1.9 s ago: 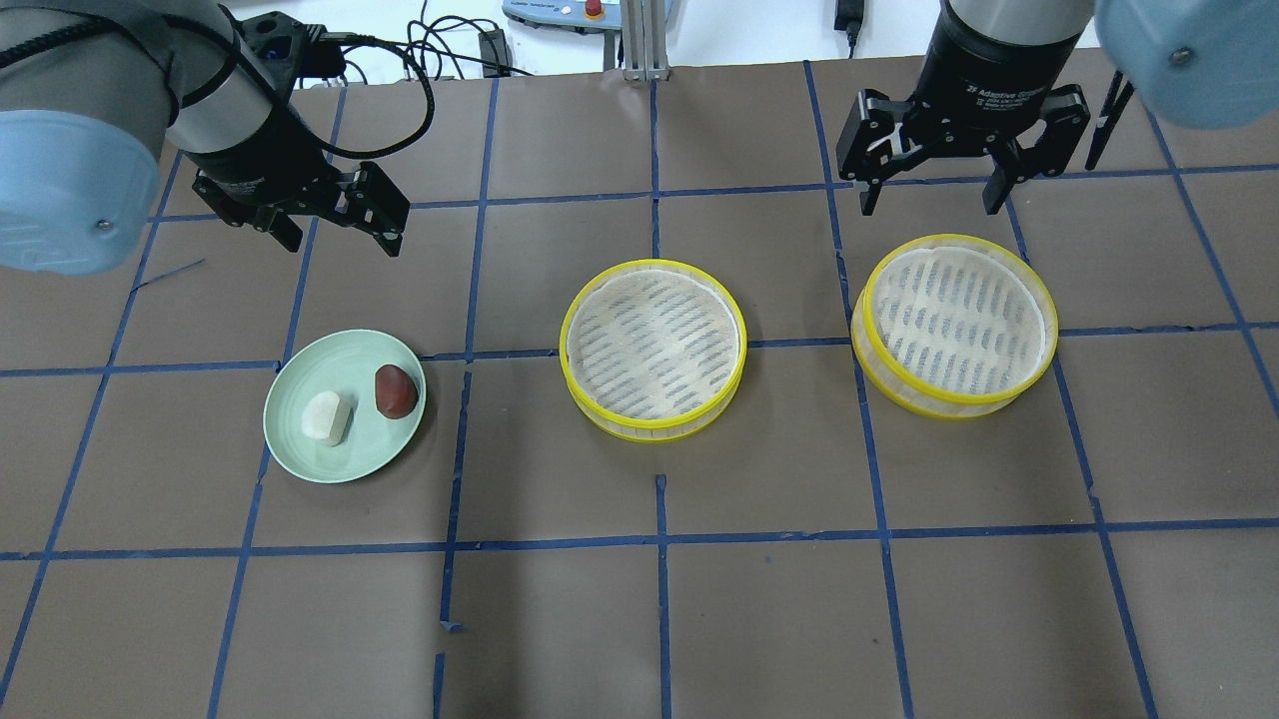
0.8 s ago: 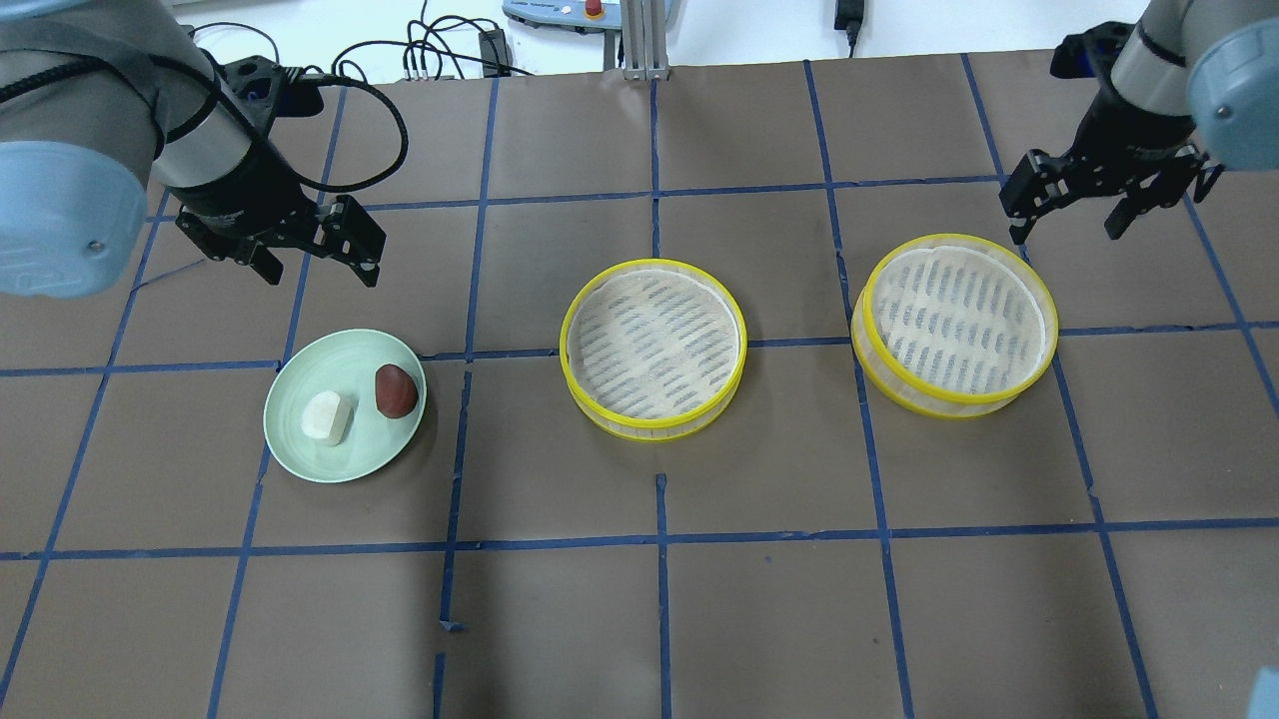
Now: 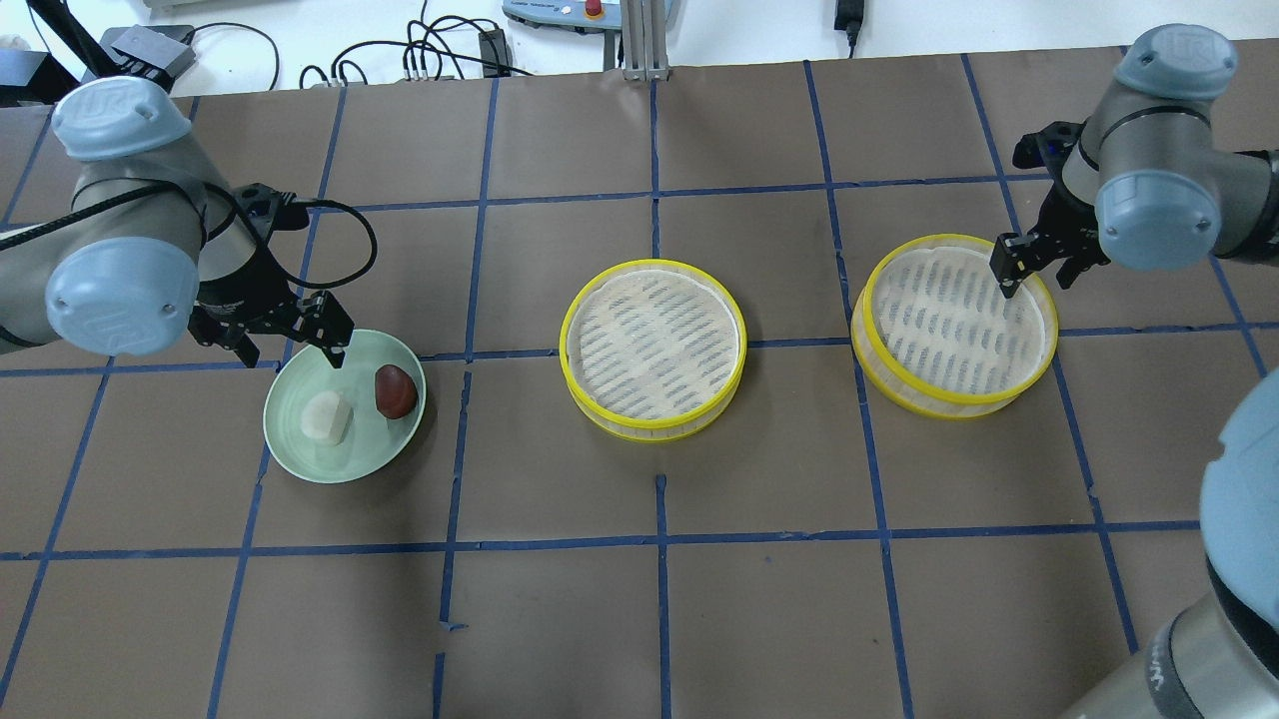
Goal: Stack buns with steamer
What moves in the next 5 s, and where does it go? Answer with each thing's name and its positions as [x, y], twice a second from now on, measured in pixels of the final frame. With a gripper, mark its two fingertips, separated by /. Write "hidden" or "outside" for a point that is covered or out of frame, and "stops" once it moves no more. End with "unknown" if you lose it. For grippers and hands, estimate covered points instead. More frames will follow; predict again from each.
white bun: [326, 417] [326, 417] [326, 415] [329, 388] [367, 359] [548, 327] [621, 326] [612, 332] [602, 339] hidden hidden
yellow-rimmed steamer basket: [955, 326] [953, 307] [993, 274] [996, 275] [986, 276] [923, 276] [851, 280] [828, 278] [804, 276] [731, 292] [661, 308]
robot's left gripper: [260, 364]/[338, 364] [273, 399]/[346, 399] [289, 415]/[352, 415] [304, 401]/[329, 401] [347, 351]/[353, 350] [549, 320]/[555, 319] [618, 325]/[627, 322] [593, 328]/[657, 309] [523, 297]/[596, 288] [381, 318]/[453, 321] [318, 381]/[386, 385]
robot's right gripper: [1003, 290]/[1064, 280] [1029, 293]/[1037, 292] [1086, 248]/[1094, 247] [1091, 253]/[1099, 252] [1090, 251]/[1098, 250] [1021, 254]/[1029, 253] [956, 260]/[964, 259] [929, 262]/[937, 261] [914, 261]/[922, 260] [834, 279]/[842, 279] [756, 304]/[764, 304]

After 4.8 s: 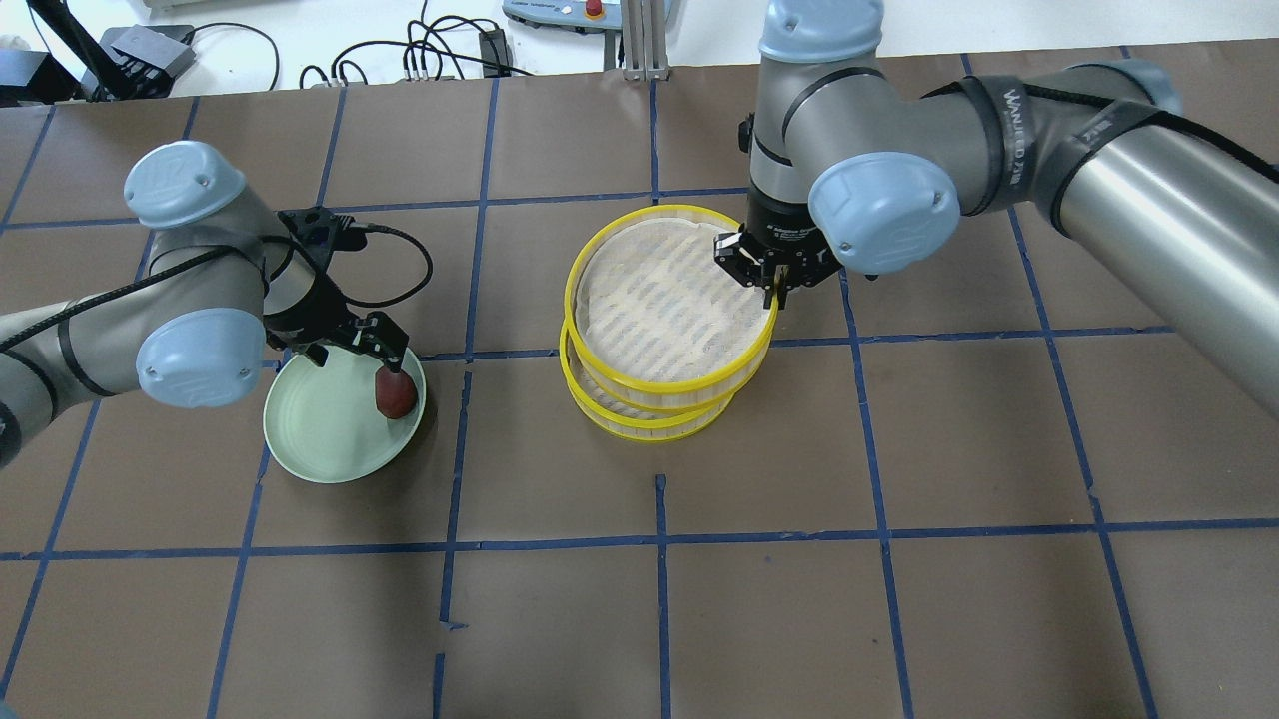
reddish-brown bun: [396, 391] [396, 391] [396, 391] [396, 391] [407, 371] [422, 344] [467, 316] [588, 288] [626, 293] [607, 315] [594, 326]
robot's left gripper: [331, 358]/[400, 363] [324, 387]/[391, 388] [344, 390]/[406, 391] [363, 403]/[403, 405] [384, 392]/[388, 392] [413, 342]/[417, 342] [474, 322]/[478, 321] [613, 279]/[617, 278] [634, 299]/[645, 295] [606, 309]/[668, 288] [589, 306]/[670, 282]
robot's right gripper: [774, 300]/[782, 300] [749, 303]/[756, 303] [747, 309]/[754, 309] [746, 319]/[753, 319] [743, 320]/[757, 320] [762, 279]/[835, 280] [872, 235]/[975, 240] [888, 216]/[1004, 223] [887, 187]/[1004, 192] [882, 170]/[997, 174] [873, 172]/[984, 176]

